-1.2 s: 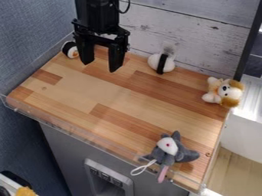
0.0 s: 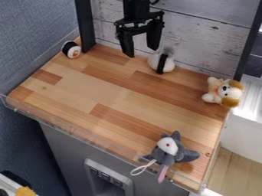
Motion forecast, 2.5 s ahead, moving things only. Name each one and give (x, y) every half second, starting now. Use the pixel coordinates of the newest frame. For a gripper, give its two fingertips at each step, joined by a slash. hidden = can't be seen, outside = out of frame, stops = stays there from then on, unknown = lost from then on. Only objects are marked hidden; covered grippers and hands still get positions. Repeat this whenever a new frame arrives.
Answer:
black robot gripper: (131, 57)/(155, 50) (134, 69)/(160, 69) (138, 81)/(160, 79) (149, 85)/(157, 83) (150, 85)/(154, 84) (148, 85)/(152, 85)

